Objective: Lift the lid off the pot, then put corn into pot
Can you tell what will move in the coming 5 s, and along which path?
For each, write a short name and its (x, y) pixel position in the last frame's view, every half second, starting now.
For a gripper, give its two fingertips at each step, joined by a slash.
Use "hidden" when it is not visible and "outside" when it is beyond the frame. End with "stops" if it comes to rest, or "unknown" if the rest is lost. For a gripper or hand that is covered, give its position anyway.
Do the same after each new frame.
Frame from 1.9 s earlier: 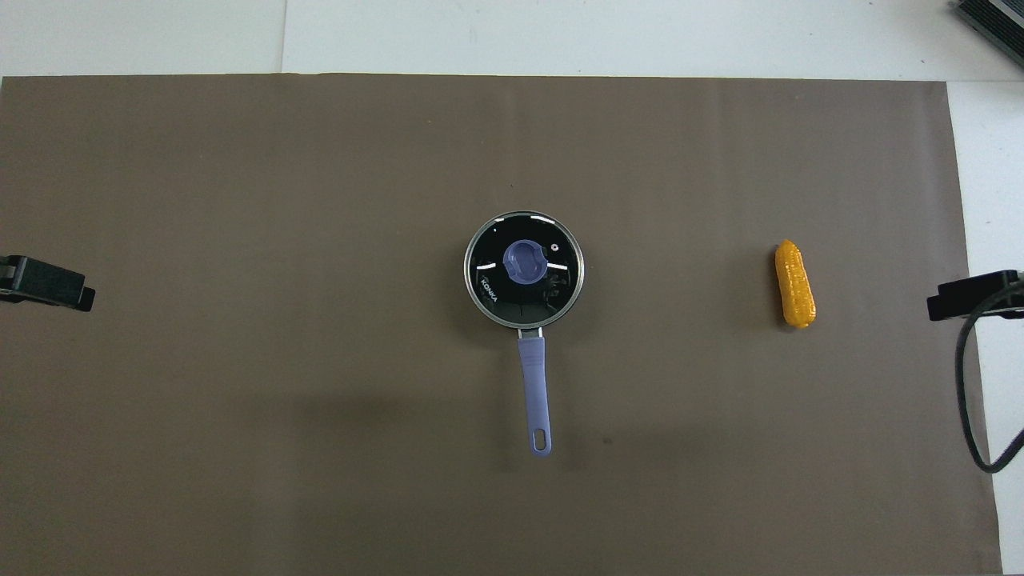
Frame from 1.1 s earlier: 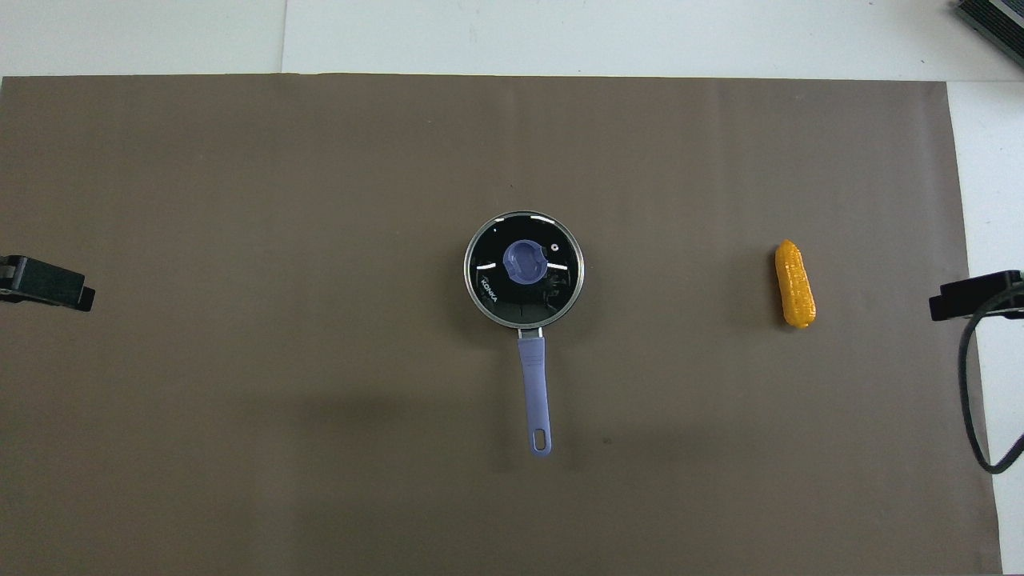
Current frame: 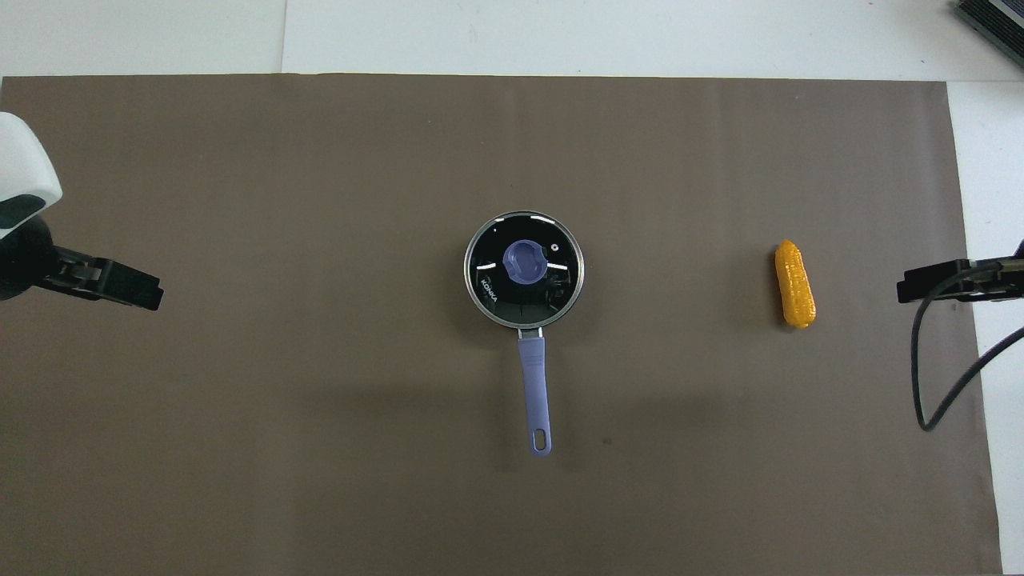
yellow corn cob: (795, 283) (795, 283) (795, 283) (795, 283) (795, 283) (795, 283) (795, 283) (792, 282) (791, 282) (790, 282) (789, 262)
robot's left gripper: (152, 297)/(64, 280) (260, 283)/(178, 262) (362, 280)/(287, 254) (455, 279)/(387, 263) (504, 258)/(437, 251) (529, 240)/(463, 238) (549, 250)/(488, 250) (552, 263)/(491, 262) (553, 263)/(493, 264) (548, 260)/(500, 261) (544, 259)/(502, 259)
robot's right gripper: (989, 290)/(903, 291) (866, 257)/(803, 258) (830, 273)/(773, 274) (823, 285)/(768, 288) (823, 280)/(768, 283) (818, 282)/(766, 285) (798, 284)/(777, 285) (796, 283)/(774, 285) (795, 283)/(774, 285) (795, 283)/(774, 285) (795, 263)/(773, 264)

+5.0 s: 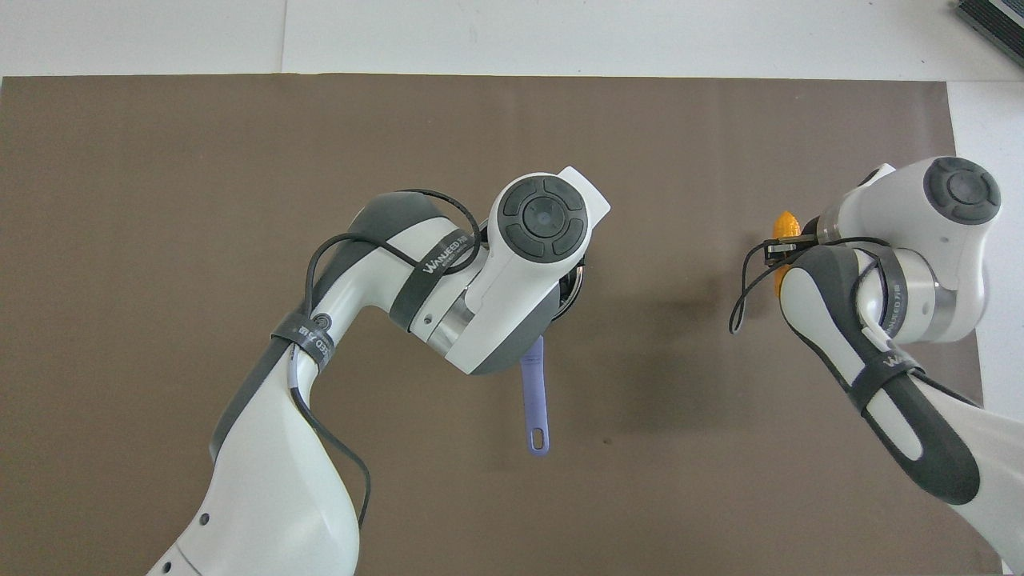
glass lid with blue knob: (523, 266) (518, 255) (464, 229) (352, 210) (249, 211) (173, 229) (156, 257) (165, 288) (185, 308) (195, 315) (195, 315)
yellow corn cob: (789, 259) (803, 245) (758, 239) (643, 220) (557, 227) hidden hidden hidden hidden hidden (541, 272)
robot's left gripper: (544, 259)/(502, 259) (536, 248)/(490, 249) (475, 212)/(425, 214) (370, 197)/(319, 196) (264, 198)/(214, 195) (183, 217)/(134, 211) (163, 253)/(116, 245) (174, 280)/(130, 272) (195, 306)/(154, 300) (204, 308)/(145, 300) (178, 283)/(113, 279)
robot's right gripper: (794, 259)/(771, 260) (810, 247)/(784, 248) (763, 243)/(736, 241) (655, 222)/(629, 216) (576, 225)/(551, 220) (544, 250)/(519, 246) (539, 266)/(515, 263) (530, 278)/(507, 275) (530, 278)/(508, 276) (543, 275)/(489, 270) (584, 230)/(518, 219)

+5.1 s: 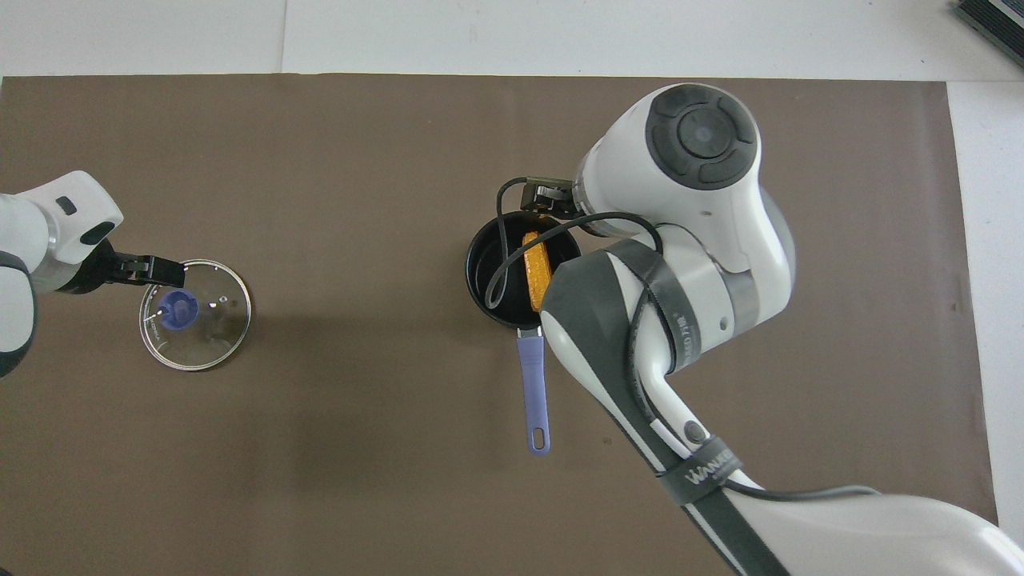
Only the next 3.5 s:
robot's left gripper: (175, 278)/(109, 274) (158, 263)/(83, 257) (103, 268)/(18, 263) (75, 286)/outside (69, 303)/outside (47, 300)/outside (41, 294)/outside (42, 294)/outside
robot's right gripper: (615, 221)/(548, 207) (777, 228)/(699, 217) (941, 266)/(852, 257) outside/(927, 291) (1020, 296)/(923, 298) stops

